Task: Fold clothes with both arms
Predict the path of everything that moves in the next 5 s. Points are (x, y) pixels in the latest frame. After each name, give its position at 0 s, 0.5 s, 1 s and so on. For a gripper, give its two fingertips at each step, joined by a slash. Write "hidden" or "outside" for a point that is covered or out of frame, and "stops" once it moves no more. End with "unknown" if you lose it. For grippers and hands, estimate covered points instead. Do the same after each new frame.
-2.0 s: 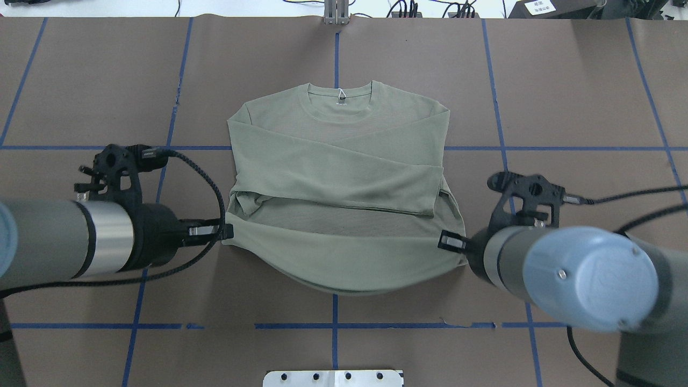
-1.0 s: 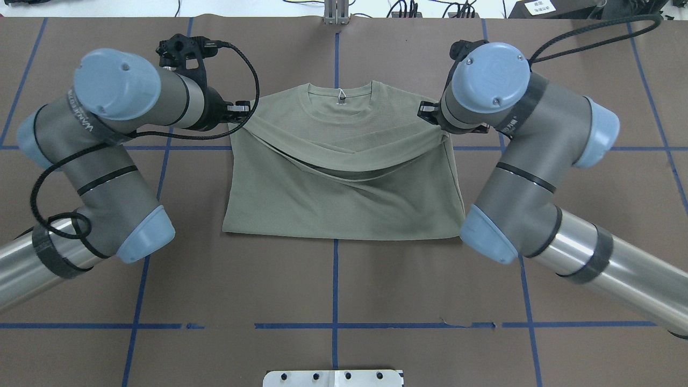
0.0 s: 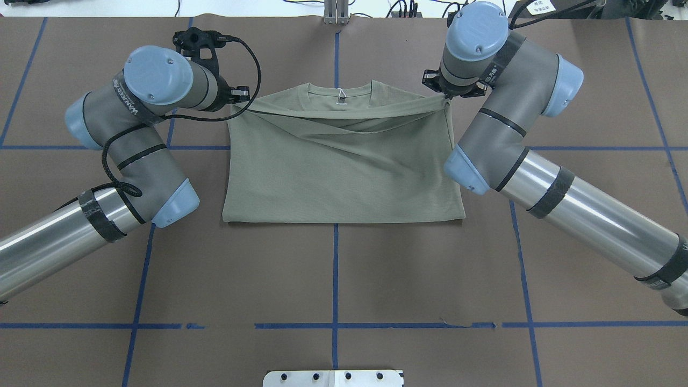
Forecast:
olive green shirt: (342, 157) (342, 156) (342, 156) (342, 156) (342, 156) (342, 156) (342, 156) (342, 152) (300, 140) (284, 132) (275, 125)
robot's left gripper: (233, 99)/(234, 99) (234, 101)/(241, 101) (217, 106)/(248, 115) (194, 159)/(229, 164) (216, 204)/(242, 203) (221, 208)/(241, 206) (236, 213)/(237, 212) (223, 191)/(224, 191) (167, 106)/(168, 107) (169, 51)/(170, 51) (161, 42)/(179, 48)
robot's right gripper: (448, 95)/(449, 95) (441, 99)/(447, 101) (424, 95)/(459, 98) (423, 94)/(462, 98) (422, 93)/(461, 97) (422, 93)/(461, 96) (422, 93)/(461, 97) (422, 93)/(461, 97) (421, 94)/(460, 97) (419, 94)/(458, 98) (395, 99)/(433, 109)

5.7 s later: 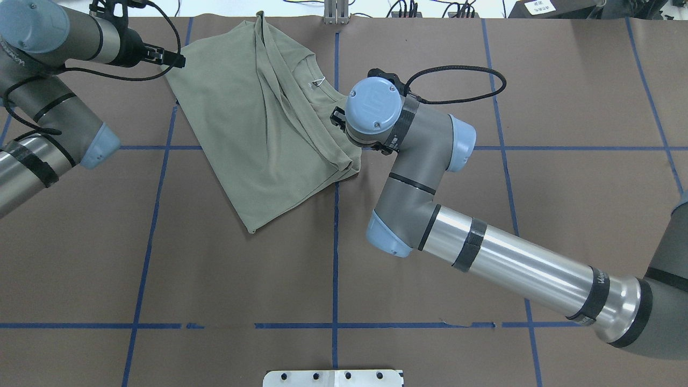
olive green shirt: (264, 115) (264, 115) (264, 115) (264, 115) (265, 116) (291, 146) (317, 180) (324, 193) stops
robot's left gripper: (150, 53)/(184, 63) (151, 57)/(185, 66) (151, 58)/(185, 67) (152, 58)/(185, 67) (154, 59)/(187, 69) (153, 64)/(186, 73) (154, 64)/(187, 74) (155, 64)/(188, 74) (157, 64)/(189, 74) stops
robot's right gripper: (348, 129)/(375, 145) (346, 143)/(370, 156) (347, 148)/(367, 159) (352, 152)/(360, 156) (358, 155)/(359, 156) (383, 194)/(384, 194) (395, 253)/(395, 253) (387, 276)/(397, 278) (368, 263)/(411, 262) (355, 267)/(394, 256) (361, 268)/(383, 258)

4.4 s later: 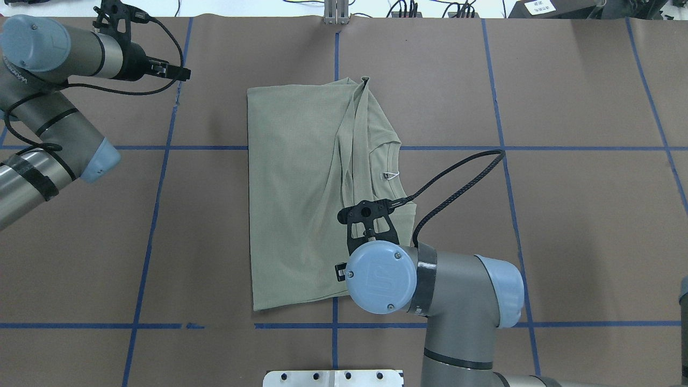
robot's left gripper: (157, 65)/(190, 75) (159, 67)/(192, 76) (159, 69)/(192, 77) (160, 69)/(193, 77) (161, 70)/(194, 78) (162, 70)/(194, 79) (162, 71)/(195, 79) (162, 71)/(195, 80) (164, 74)/(197, 82) stops
robot's right gripper: (356, 266)/(398, 256) (360, 268)/(385, 257) (360, 268)/(378, 260) (369, 266)/(369, 266) (377, 263)/(377, 263) (363, 265)/(379, 259) (346, 275)/(377, 264) (353, 276)/(376, 267) (363, 273)/(381, 265) (375, 267)/(375, 266) (412, 268)/(413, 268)

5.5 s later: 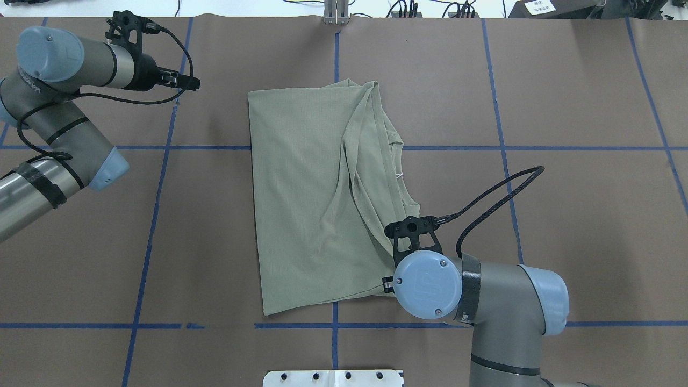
robot's left gripper: (167, 76)/(199, 85) (168, 76)/(200, 85) (167, 81)/(199, 90) (169, 86)/(200, 94) (169, 86)/(200, 94) (169, 86)/(200, 94) (169, 86)/(200, 95) (169, 86)/(201, 95) (180, 91)/(211, 95) (202, 158)/(233, 154) (234, 258)/(265, 243)
robot's right gripper: (411, 278)/(427, 275) (371, 237)/(413, 231) (349, 205)/(389, 199) (343, 190)/(364, 187) (350, 188)/(356, 187) (361, 179)/(362, 179) (402, 173)/(402, 173) (403, 179)/(420, 175) (390, 171)/(429, 169) (415, 183)/(453, 194) (415, 199)/(450, 217)

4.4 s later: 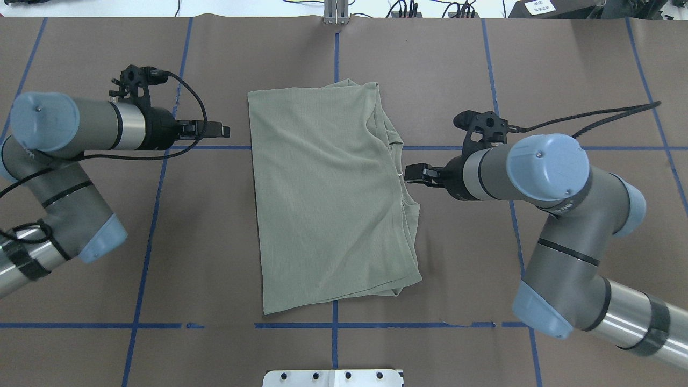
robot's left gripper: (198, 137)/(229, 135) (226, 238)/(258, 225) (252, 290)/(276, 274) (263, 299)/(286, 282) (262, 303)/(286, 286) (265, 308)/(288, 291) (265, 311)/(289, 295) (269, 311)/(291, 296) (278, 306)/(287, 299) (283, 302)/(285, 301) (284, 301)/(285, 300)
robot's right gripper: (410, 179)/(449, 187) (417, 197)/(451, 214) (414, 200)/(448, 218) (414, 199)/(448, 218) (413, 200)/(447, 219) (413, 201)/(447, 220) (411, 204)/(445, 222) (409, 205)/(443, 223) (406, 209)/(440, 227) (391, 224)/(425, 247) (379, 254)/(413, 277)

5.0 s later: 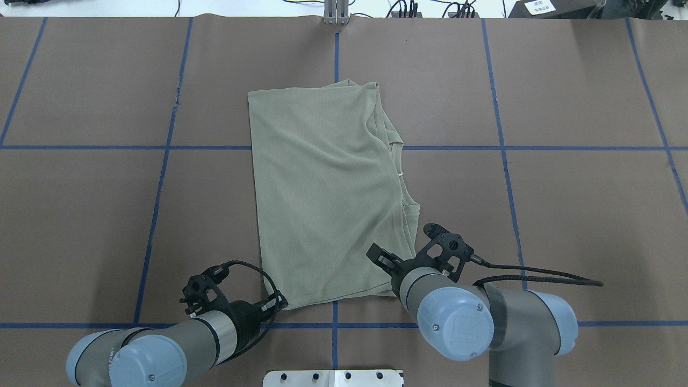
olive green shirt: (330, 197) (330, 197) (330, 197) (330, 197) (330, 197) (330, 197) (331, 202) (332, 216) (329, 223) (326, 217) (326, 213)
robot's left gripper: (284, 301)/(285, 300) (284, 301)/(286, 300) (284, 301)/(286, 301) (284, 301)/(286, 301) (284, 301)/(286, 301) (284, 301)/(286, 300) (284, 300)/(286, 299) (270, 313)/(272, 312) (264, 297)/(266, 296) (265, 209)/(267, 208) (257, 178)/(258, 177)
robot's right gripper: (379, 253)/(413, 276) (376, 263)/(410, 285) (372, 263)/(405, 285) (373, 263)/(405, 284) (374, 264)/(403, 283) (377, 267)/(391, 277) (381, 268)/(383, 270) (393, 279)/(396, 281) (394, 271)/(397, 273) (380, 213)/(383, 215) (366, 182)/(369, 183)

